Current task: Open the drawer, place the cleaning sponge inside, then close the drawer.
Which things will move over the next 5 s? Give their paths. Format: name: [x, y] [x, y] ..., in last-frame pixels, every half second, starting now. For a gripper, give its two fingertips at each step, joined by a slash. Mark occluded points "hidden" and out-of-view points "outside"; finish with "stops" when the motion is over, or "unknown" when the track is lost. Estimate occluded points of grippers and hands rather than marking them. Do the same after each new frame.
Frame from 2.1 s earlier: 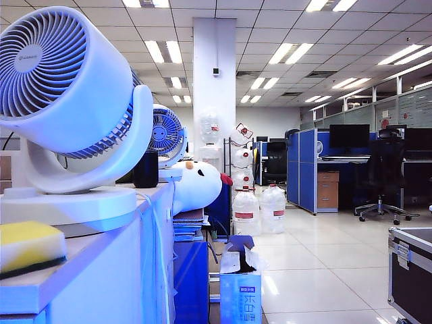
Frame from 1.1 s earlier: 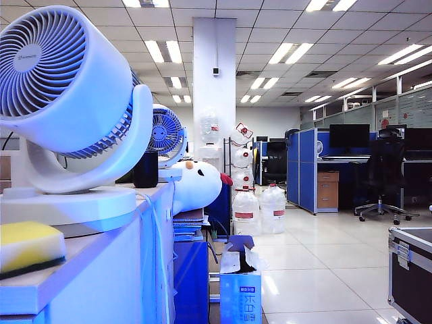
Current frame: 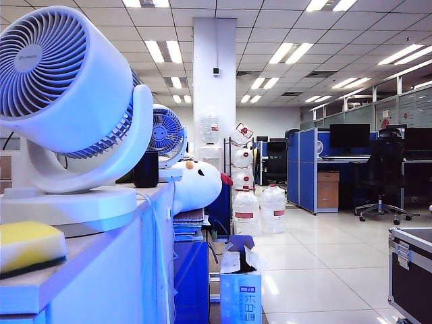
robot's right gripper: outside [253, 37]/[254, 39] [223, 111]/[224, 113] [207, 164]/[208, 167] [131, 126]/[160, 225] [72, 196]/[106, 284] [51, 217]/[82, 303] [20, 225]/[51, 312] [13, 244]/outside [11, 227]/[38, 316] [0, 226]/[30, 309]

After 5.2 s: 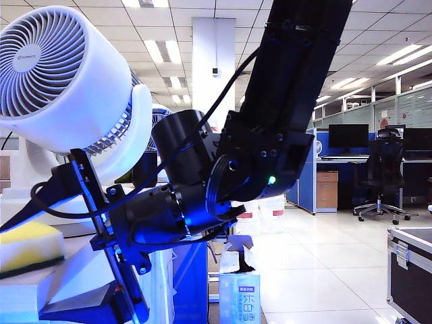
yellow cleaning sponge: [30, 248] [30, 248] [30, 248] [29, 248] [27, 248] [26, 248] [23, 248] [20, 249] stops
robot's right gripper: outside/[29, 315] [33, 236]/[68, 313] outside outside outside outside outside outside outside outside outside

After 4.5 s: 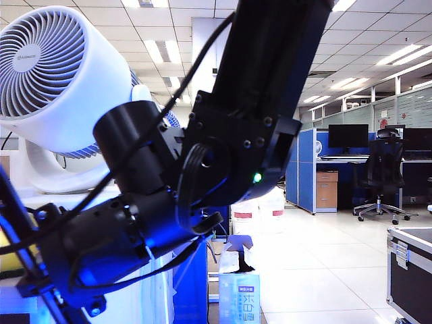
robot's right gripper: outside outside outside outside outside outside outside outside [17, 91]/[18, 94] [10, 195]/[13, 196] [13, 254]/[16, 254]

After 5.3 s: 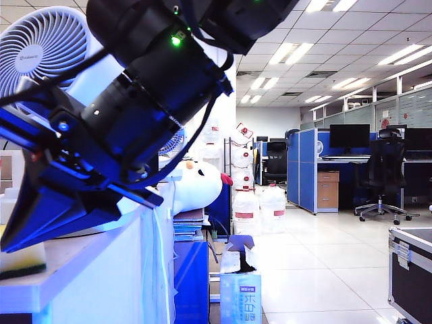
robot's right gripper: [1, 247]/[5, 248] [3, 253]/[7, 254] outside/[2, 271] outside [9, 323]/[13, 323] outside outside outside outside outside outside

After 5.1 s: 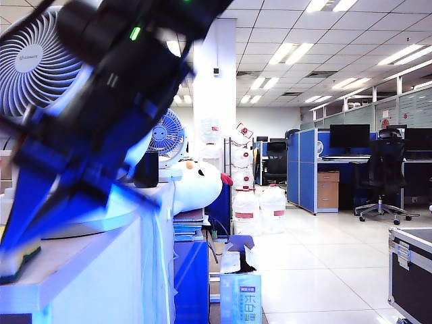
yellow cleaning sponge: [15, 252] [15, 252] [15, 252] [16, 252] [6, 246] hidden hidden hidden hidden hidden hidden
robot's right gripper: outside outside/[54, 188] outside/[66, 224] outside/[46, 256] [6, 253]/[9, 254] outside outside outside outside outside outside

